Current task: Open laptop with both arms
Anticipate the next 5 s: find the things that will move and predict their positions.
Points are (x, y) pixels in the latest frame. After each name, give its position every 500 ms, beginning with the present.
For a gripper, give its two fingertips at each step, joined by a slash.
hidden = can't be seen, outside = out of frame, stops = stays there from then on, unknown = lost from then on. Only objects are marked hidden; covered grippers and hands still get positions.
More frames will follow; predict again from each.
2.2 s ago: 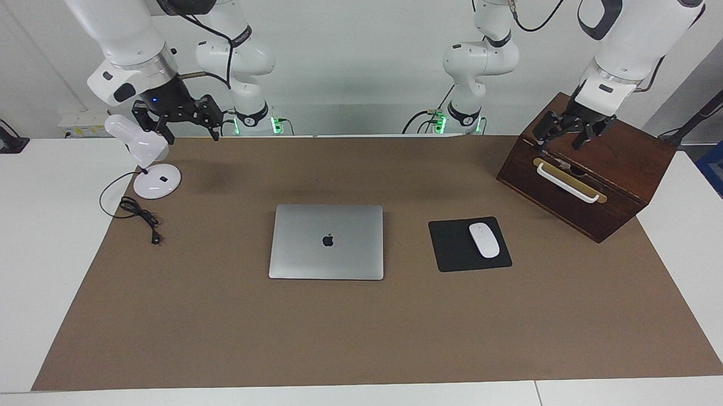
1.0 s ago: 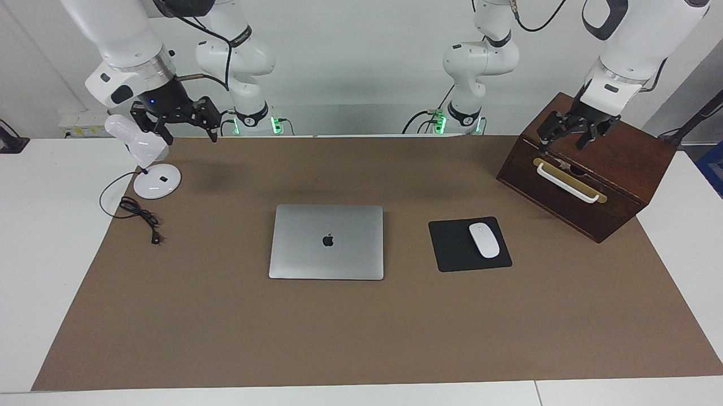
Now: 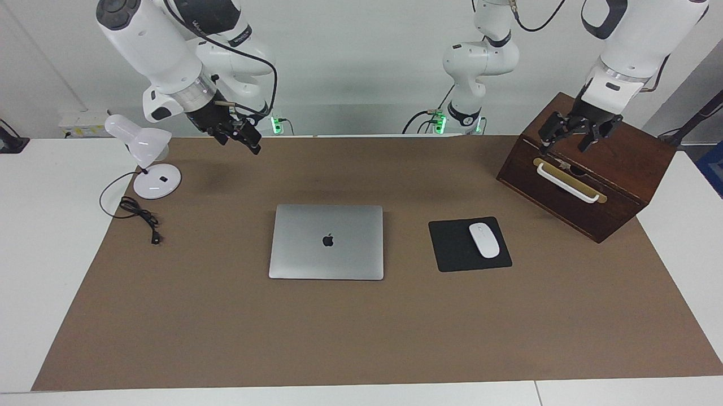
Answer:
robot's left gripper: (545, 151)/(580, 149) (559, 157)/(573, 156) (565, 157)/(565, 157) (568, 164)/(569, 164) (535, 182)/(535, 182) (490, 190)/(490, 190) (461, 197)/(461, 198) (433, 201)/(433, 201) (416, 204)/(416, 204) (406, 204)/(406, 204) (391, 200)/(391, 200)
robot's right gripper: (226, 143)/(256, 151) (250, 152)/(276, 162) (269, 155)/(292, 168) (277, 157)/(298, 170) (289, 160)/(307, 174) (303, 170)/(316, 184) (314, 179)/(323, 192) (318, 187)/(327, 199) (323, 192)/(331, 203) stops

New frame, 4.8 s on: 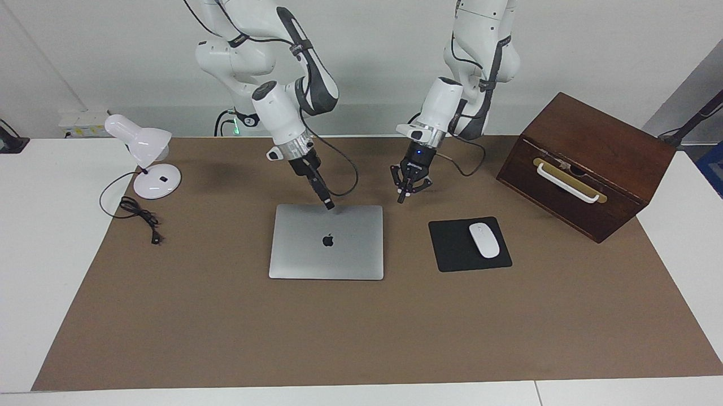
robot's left gripper: (400, 203)/(400, 204) (386, 197)/(386, 197) (384, 200)/(384, 200) (379, 208)/(379, 208) (377, 213)/(377, 213) stops
robot's right gripper: (324, 195)/(331, 208) (327, 197)/(334, 209) (327, 197)/(334, 209) (328, 200)/(335, 212) (328, 200)/(335, 212) (328, 200)/(335, 212) (328, 200)/(335, 212) (328, 201)/(335, 213) (329, 203)/(337, 214) (329, 208)/(337, 219) (333, 211)/(342, 221)

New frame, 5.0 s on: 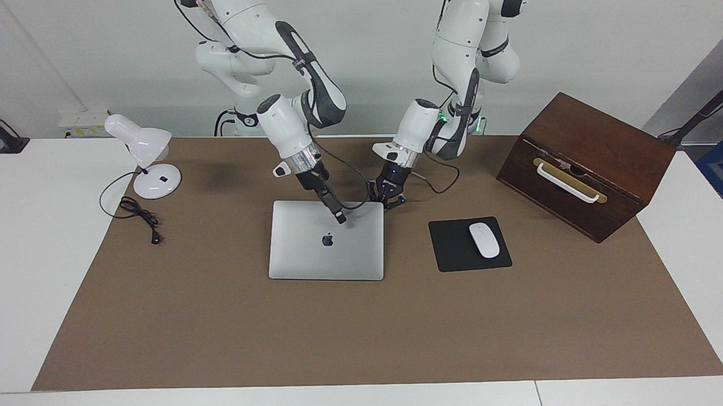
robot's right gripper: (333, 212)/(342, 222) (334, 219)/(343, 227) (326, 230)/(336, 236) (322, 239)/(333, 242) (316, 245)/(329, 248) (313, 248)/(325, 251) (312, 249)/(324, 252) (315, 249)/(327, 252) (324, 227)/(342, 229) (285, 202)/(314, 205) (217, 190)/(253, 188)

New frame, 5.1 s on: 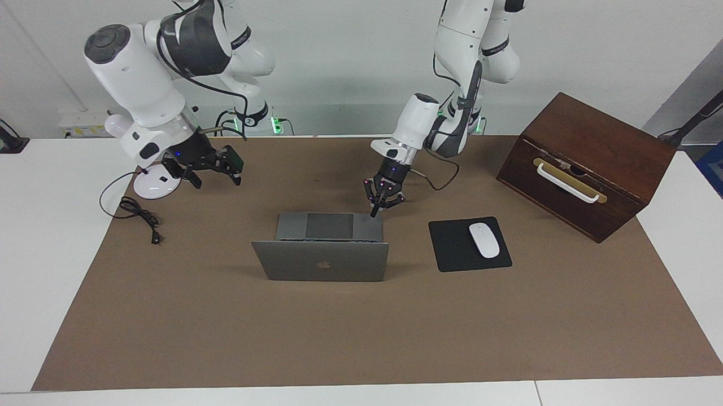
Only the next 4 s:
robot's left gripper: (372, 217)/(373, 218) (382, 204)/(382, 204) (402, 191)/(402, 191) (435, 169)/(435, 169) (467, 150)/(484, 153) (490, 137)/(527, 142) (532, 136)/(567, 136) (548, 124)/(585, 123) (545, 132)/(581, 131)
robot's right gripper: (201, 185)/(237, 182) (188, 169)/(227, 165) (179, 165)/(217, 160) (176, 156)/(215, 152) (169, 156)/(208, 152) (156, 155)/(196, 152) (151, 153)/(191, 151) (145, 155)/(186, 154) (145, 155)/(186, 154)

